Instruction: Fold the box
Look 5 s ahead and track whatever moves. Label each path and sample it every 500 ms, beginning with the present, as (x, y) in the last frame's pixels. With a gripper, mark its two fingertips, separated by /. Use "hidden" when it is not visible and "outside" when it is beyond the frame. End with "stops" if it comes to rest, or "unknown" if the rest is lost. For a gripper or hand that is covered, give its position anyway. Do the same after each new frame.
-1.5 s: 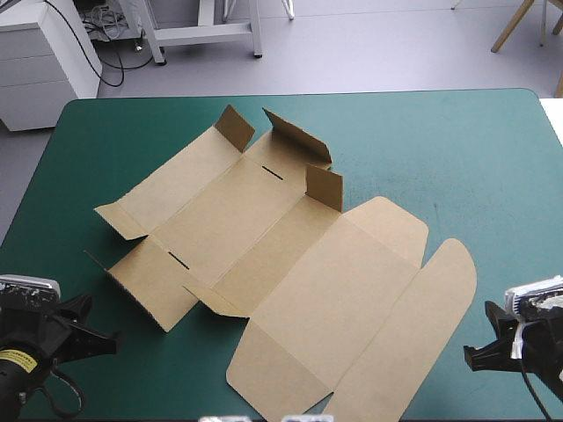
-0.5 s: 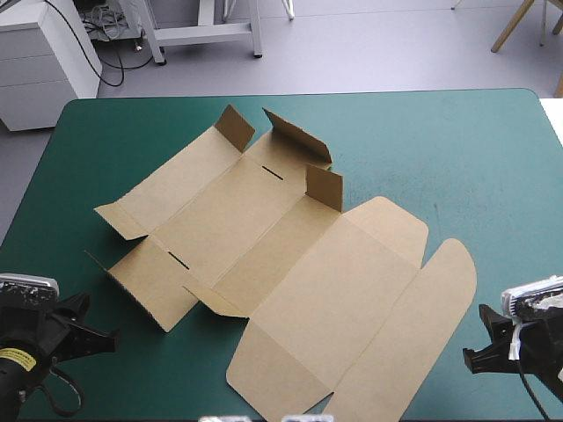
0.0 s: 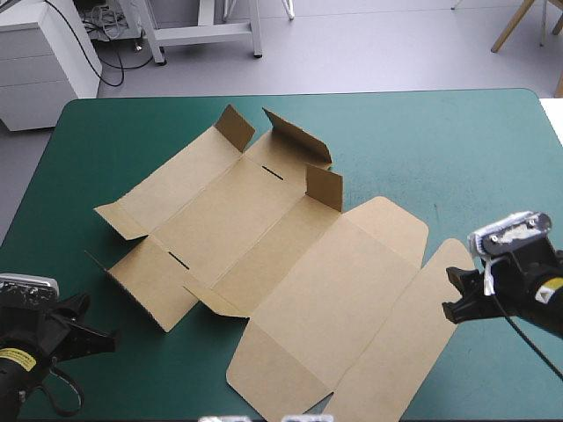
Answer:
cardboard box: (300, 269) (300, 269) (300, 269) (300, 269) (302, 267) (300, 268) (295, 278) stops
left gripper: (87, 295)/(117, 333) (88, 299)/(118, 336) (88, 303)/(118, 339) (90, 310)/(120, 343) (91, 310)/(121, 344) (91, 310)/(121, 344) (91, 313)/(121, 345) (91, 316)/(121, 347) stops
right gripper: (445, 307)/(448, 269) (396, 262)/(398, 232) (346, 218)/(349, 195) (310, 194)/(311, 177) (310, 197)/(311, 191) (315, 191)/(315, 186) (296, 197)/(295, 191) (297, 198)/(296, 183) (302, 192)/(300, 158) (322, 178)/(337, 142) (390, 186)/(405, 164)

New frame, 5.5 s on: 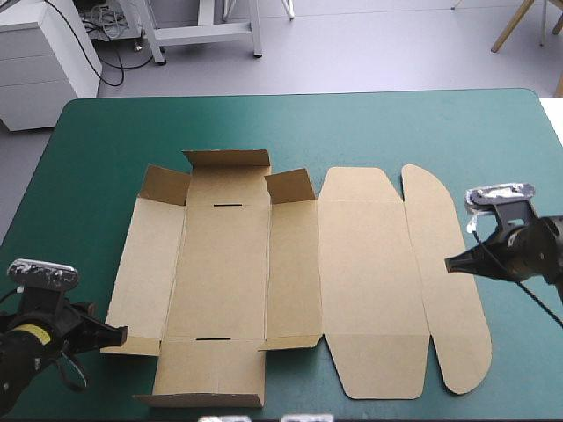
cardboard box: (296, 280) (296, 280) (296, 280) (296, 280) (296, 280) (296, 280) (296, 280) (297, 281) (298, 281) (299, 281) (308, 269)
left gripper: (94, 304)/(117, 331) (118, 230)/(129, 252) (126, 185)/(132, 201) (55, 186)/(47, 201) (69, 202)/(26, 223) (107, 253)/(59, 279) (136, 273)/(96, 298) (154, 286)/(124, 308) (157, 291)/(139, 303) (160, 296)/(155, 298) (165, 261)/(160, 261)
right gripper: (457, 266)/(468, 254) (473, 312)/(478, 306) (482, 321)/(486, 316) (483, 320)/(486, 316) (483, 320)/(486, 315) (482, 317)/(486, 313) (481, 316)/(484, 312) (480, 316)/(484, 311) (480, 316)/(483, 312) (479, 316)/(483, 312) (478, 312)/(481, 308)

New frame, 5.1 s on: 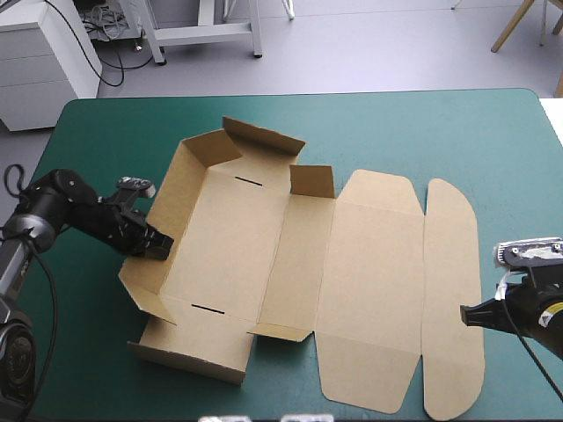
cardboard box: (309, 267) (337, 264) (334, 276) (318, 291) (312, 294) (306, 296) (302, 298) stops
left gripper: (165, 256)/(161, 256) (206, 196)/(202, 194) (238, 179)/(235, 173) (245, 186)/(245, 180) (249, 189)/(249, 183) (253, 191)/(253, 185) stops
right gripper: (478, 311)/(481, 307) (476, 308)/(482, 302) (469, 307)/(486, 293) (456, 299)/(486, 270) (453, 238)/(472, 210) (450, 177)/(459, 150) (442, 137)/(442, 113) (415, 166)/(415, 152) (408, 201)/(407, 187) (412, 241)/(410, 220) (393, 247)/(392, 235)

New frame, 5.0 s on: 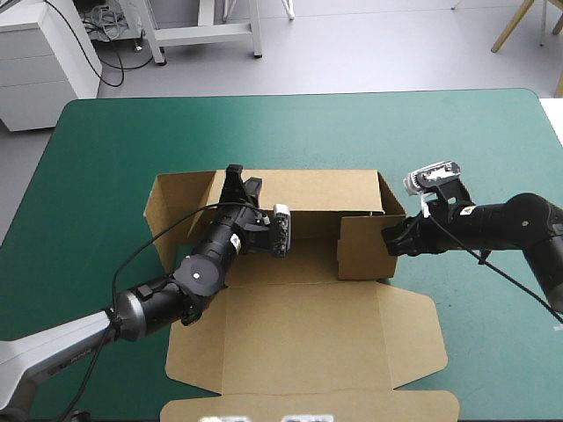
cardboard box: (298, 300) (297, 301) (296, 301) (296, 301) (296, 303) (298, 295) (300, 280) stops
left gripper: (256, 193)/(256, 187) (256, 193)/(256, 187) (256, 193)/(256, 187) (258, 200)/(257, 183) (267, 227)/(261, 172) (253, 234)/(236, 180) (203, 235)/(159, 181) (168, 213)/(118, 180) (147, 195)/(137, 191) (160, 193)/(153, 189) (148, 195)/(144, 190)
right gripper: (393, 247)/(392, 235) (391, 246)/(389, 233) (391, 246)/(389, 233) (391, 247)/(389, 233) (392, 248)/(390, 235) (394, 243)/(393, 231) (400, 231)/(398, 222) (407, 231)/(405, 222) (410, 230)/(407, 221) (417, 228)/(415, 219) (417, 224)/(414, 215)

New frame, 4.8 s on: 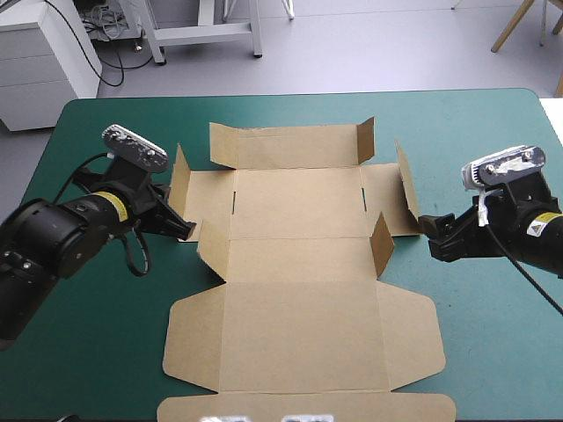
cardboard box: (300, 280) (300, 280) (300, 280) (300, 280) (301, 280) (317, 280) (332, 265) (310, 273) (300, 273) (296, 275) (296, 276)
left gripper: (168, 193)/(164, 188) (115, 200)/(112, 195) (120, 209)/(116, 205) (117, 211)/(114, 207) (117, 214)/(113, 209) (116, 214)/(113, 209) (117, 211)/(113, 206) stops
right gripper: (422, 227)/(420, 218) (407, 220)/(404, 209) (386, 224)/(382, 212) (362, 242)/(361, 221) (369, 246)/(367, 239) (377, 229)/(375, 224) (362, 176)/(361, 171) (326, 184)/(326, 178) (301, 192)/(301, 186) (291, 200)/(291, 183) (299, 195)/(300, 164)

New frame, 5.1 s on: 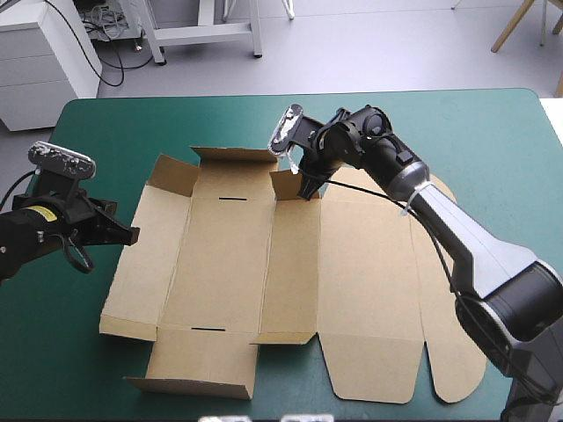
left gripper: (116, 207)/(113, 203) (116, 209)/(113, 204) (116, 210)/(113, 206) (120, 210)/(117, 210) (124, 209)/(121, 213) (110, 208)/(107, 214) (86, 210)/(81, 216) (114, 231)/(104, 239) (142, 253)/(127, 263) (165, 272)/(153, 280) (167, 284)/(162, 287)
right gripper: (302, 193)/(303, 159) (344, 180)/(364, 151) (388, 192)/(409, 168) (403, 220)/(420, 200) (418, 248)/(432, 232) (427, 265)/(438, 251) (425, 262)/(437, 248) (424, 261)/(435, 247) (422, 259)/(434, 245) stops

